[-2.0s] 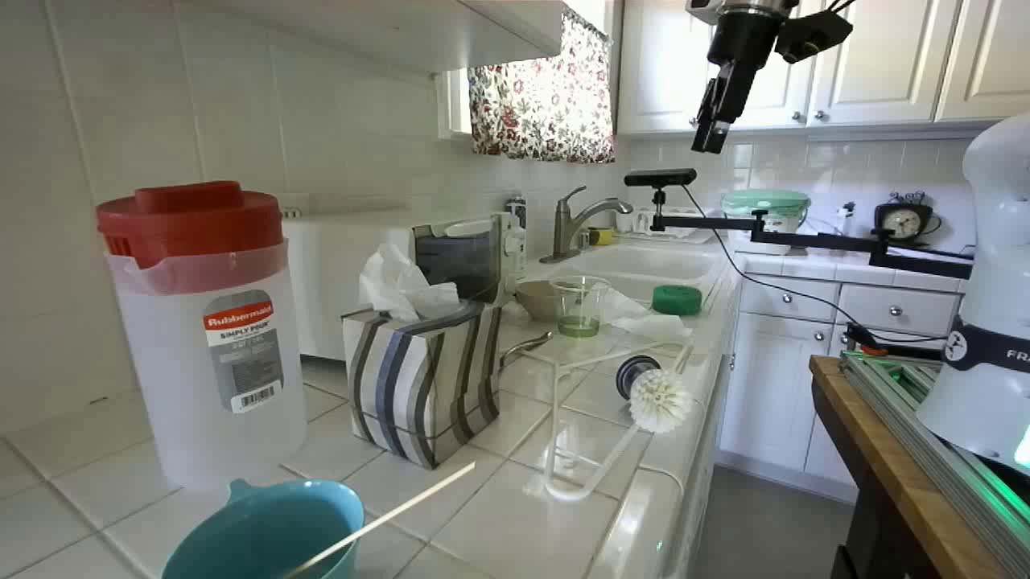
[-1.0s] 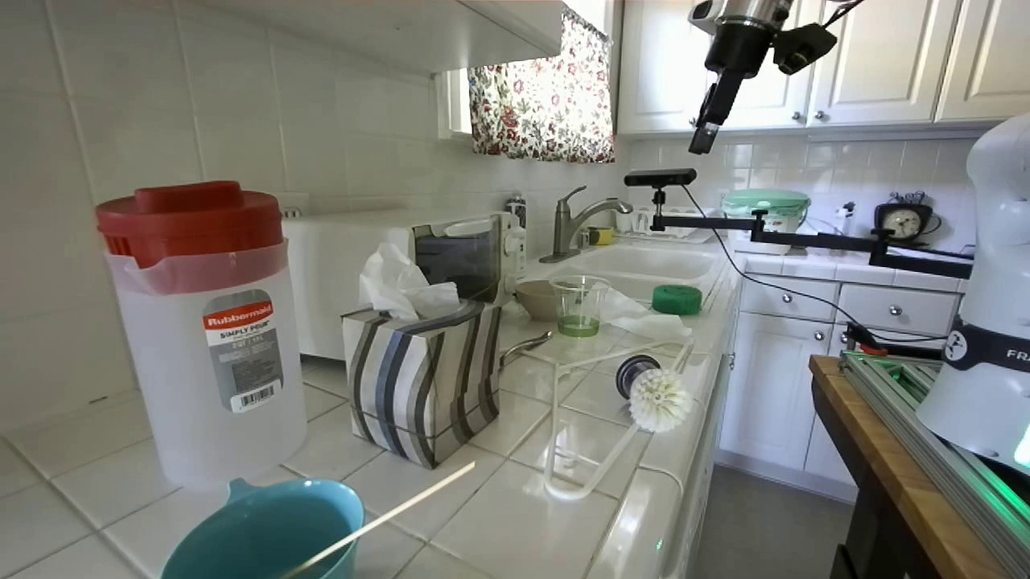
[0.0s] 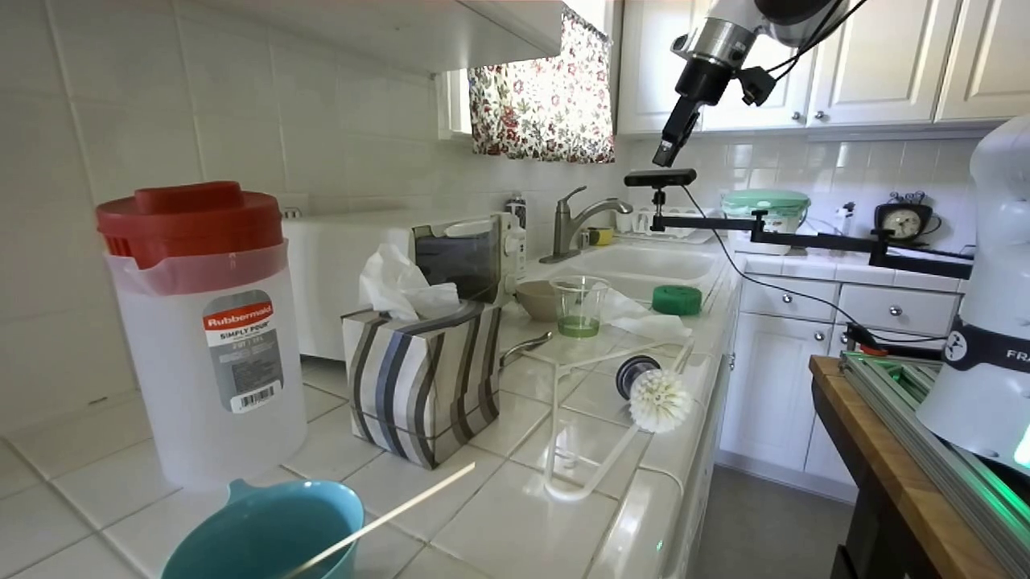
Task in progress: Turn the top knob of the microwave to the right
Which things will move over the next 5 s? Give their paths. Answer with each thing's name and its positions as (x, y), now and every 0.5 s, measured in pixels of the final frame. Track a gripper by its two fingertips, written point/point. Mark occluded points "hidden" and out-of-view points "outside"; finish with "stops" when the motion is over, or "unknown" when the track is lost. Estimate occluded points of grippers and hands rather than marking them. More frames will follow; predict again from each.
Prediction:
gripper: (664, 165)/(658, 165) (669, 177)/(658, 179) (632, 186)/(624, 191) (603, 195)/(603, 200) (583, 202)/(582, 210) (583, 202)/(582, 210) (564, 212)/(564, 222) (547, 217)/(547, 230) (529, 221)/(531, 236) (523, 227)/(525, 244) (517, 230)/(515, 248)

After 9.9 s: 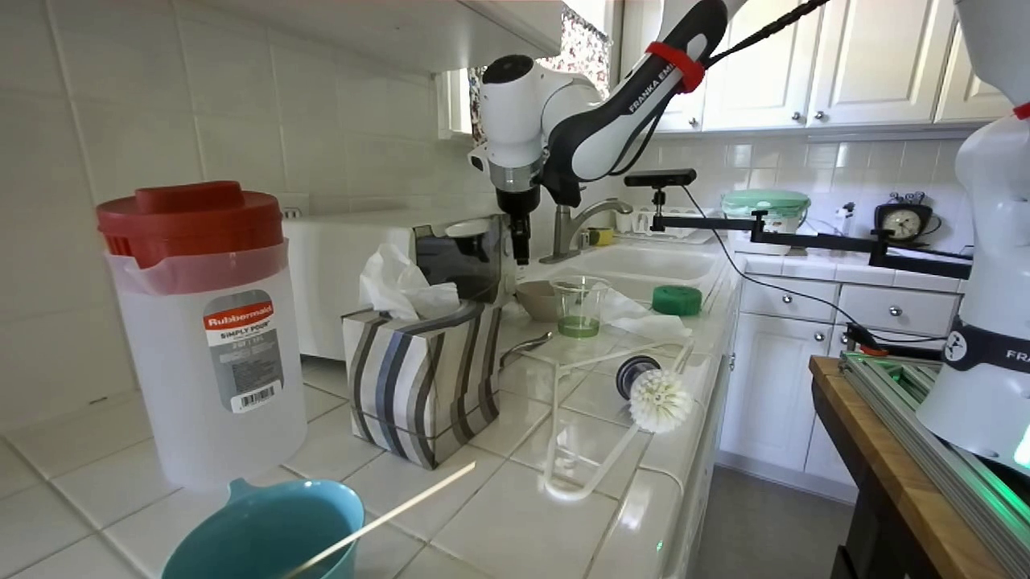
gripper: (521, 230)/(522, 261) (519, 234)/(519, 261) (519, 238)/(519, 259) (520, 247)/(519, 258) (520, 248)/(520, 257) (520, 250)/(520, 255) (520, 252)/(519, 257) (517, 251)/(516, 254) (518, 258)/(517, 261) stops

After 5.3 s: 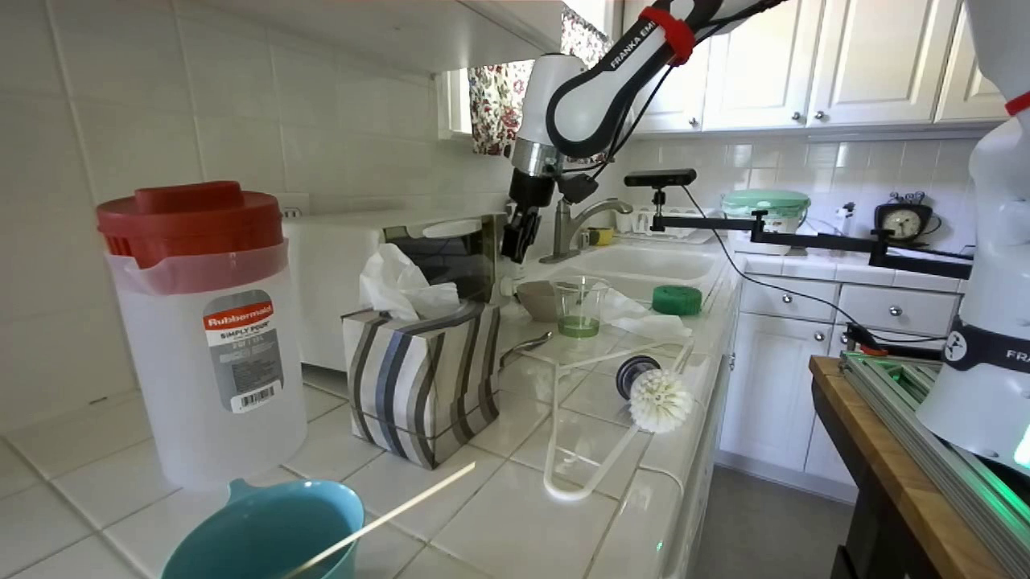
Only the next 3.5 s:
gripper: (515, 265)/(515, 266) (516, 257)/(511, 262) (518, 239)/(504, 248) (542, 231)/(532, 232) (559, 232)/(552, 232) (561, 233)/(546, 233) (568, 241)/(546, 245) (567, 235)/(546, 242)

